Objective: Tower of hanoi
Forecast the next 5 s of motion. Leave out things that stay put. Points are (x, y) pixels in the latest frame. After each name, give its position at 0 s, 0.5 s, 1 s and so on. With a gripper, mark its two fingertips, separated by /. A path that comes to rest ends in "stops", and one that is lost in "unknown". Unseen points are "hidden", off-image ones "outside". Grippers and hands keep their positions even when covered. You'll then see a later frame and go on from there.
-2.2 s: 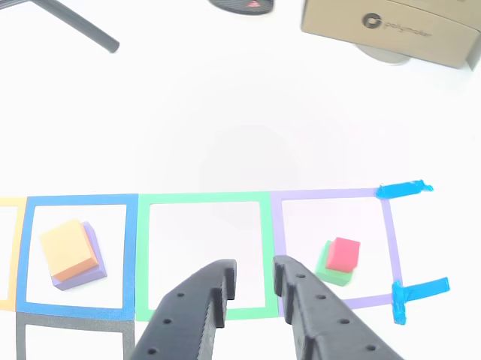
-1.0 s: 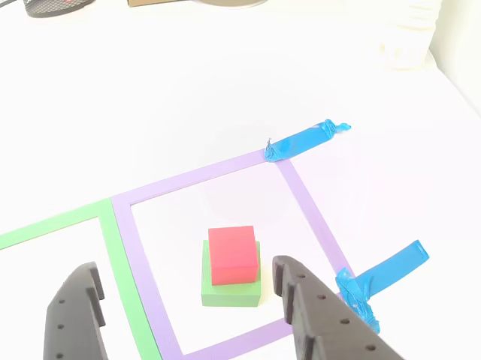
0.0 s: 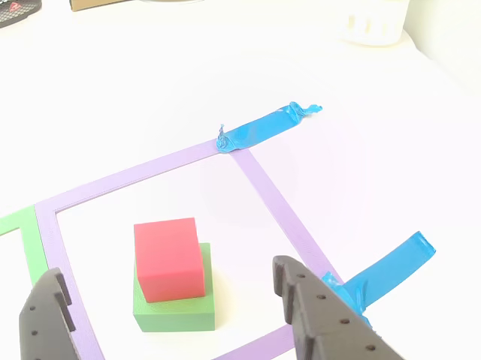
small red cube: (170, 260) (186, 270) (213, 280) (228, 274) (238, 277) (238, 277) (238, 277) (238, 277) (238, 277) (238, 279) (238, 282)
green block: (174, 288) (188, 299) (212, 308) (226, 304) (246, 314) (283, 314) (333, 237) (387, 269) (442, 300) (460, 298) (469, 288)
black two-finger gripper: (55, 273)/(279, 261) (77, 269)/(279, 261) (119, 264)/(279, 261) (170, 262)/(279, 261) (192, 262)/(281, 261) (192, 262)/(281, 261) (192, 262)/(281, 261) (192, 262)/(281, 261) (192, 262)/(281, 261) (188, 262)/(281, 261) (182, 262)/(280, 261)

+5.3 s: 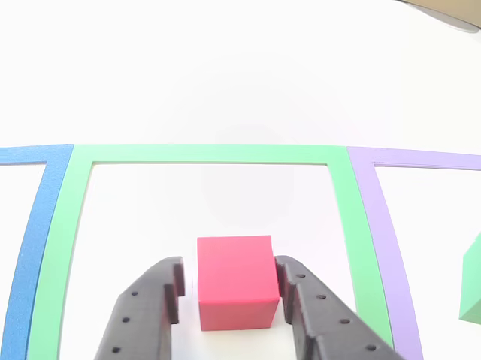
small red cube: (238, 283) (211, 274) (185, 264) (161, 247) (134, 218) (63, 256) (11, 338) hidden hidden hidden hidden
green block: (475, 281) (423, 267) (371, 253) (316, 232) (251, 191) (199, 206) (170, 284) (165, 290) (174, 295) (186, 287) (210, 272)
black two-finger gripper: (178, 262)/(280, 261) (197, 263)/(279, 261) (216, 263)/(279, 261) (232, 264)/(279, 261) (211, 264)/(279, 261) (115, 265)/(279, 261) (45, 277)/(279, 261) (31, 279)/(279, 261) (49, 274)/(279, 261) (86, 268)/(279, 261) (140, 263)/(280, 261)

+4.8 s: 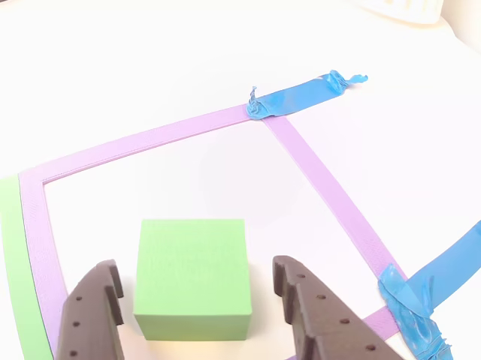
small red cube: hidden hidden hidden (128, 278) (230, 199) (284, 223) hidden hidden hidden hidden hidden
green block: (193, 280) (221, 268) (224, 268) (224, 268) (224, 268) (224, 268) (224, 268) (224, 268) (224, 268) (223, 270) (223, 271)
black two-finger gripper: (110, 265)/(279, 261) (157, 262)/(282, 261) stops

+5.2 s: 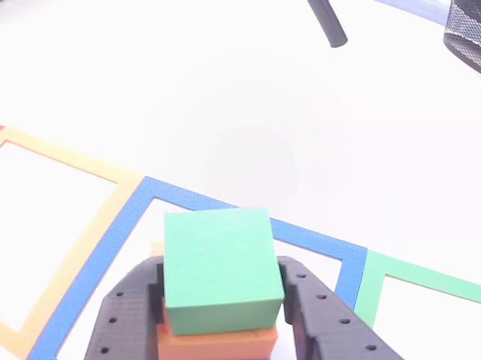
small red cube: hidden hidden hidden (327, 320) (248, 261) (197, 236) (190, 262) (183, 289) (182, 302) (188, 294) (199, 287)
green block: (222, 272) (219, 286) (201, 323) (134, 249) (84, 221) (53, 204) hidden hidden hidden hidden hidden
black two-finger gripper: (159, 262)/(282, 261) (116, 264)/(279, 261) (175, 262)/(279, 261) (227, 264)/(279, 261) (214, 263)/(279, 261) (190, 263)/(279, 261) (147, 265)/(279, 261) (104, 267)/(279, 261) (81, 268)/(279, 261) (88, 267)/(279, 261) (101, 265)/(279, 261)

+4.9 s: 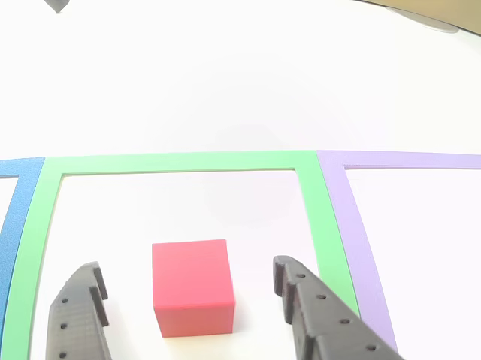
small red cube: (194, 289) (220, 278) (235, 272) stops
green block: hidden hidden hidden hidden (44, 244) (146, 193) (168, 238) (166, 243) (195, 252) (221, 287) (230, 309)
black two-finger gripper: (94, 266)/(279, 261) (140, 263)/(279, 261) (181, 262)/(280, 261) (192, 262)/(282, 261) stops

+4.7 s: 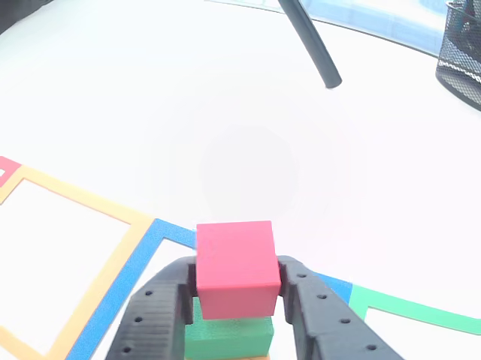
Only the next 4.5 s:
small red cube: (238, 270) (238, 270) (235, 277) (232, 284) (228, 337) (236, 335) (195, 211) (232, 234) (211, 250) (189, 259)
green block: (228, 308) (232, 309) (229, 314) (227, 319) hidden (237, 351) (198, 224) (241, 246) (231, 255) (216, 258)
black two-finger gripper: (192, 262)/(282, 261) (192, 262)/(282, 261) (185, 262)/(281, 261) (177, 262)/(280, 261) (207, 263)/(279, 261) (234, 264)/(279, 261) stops

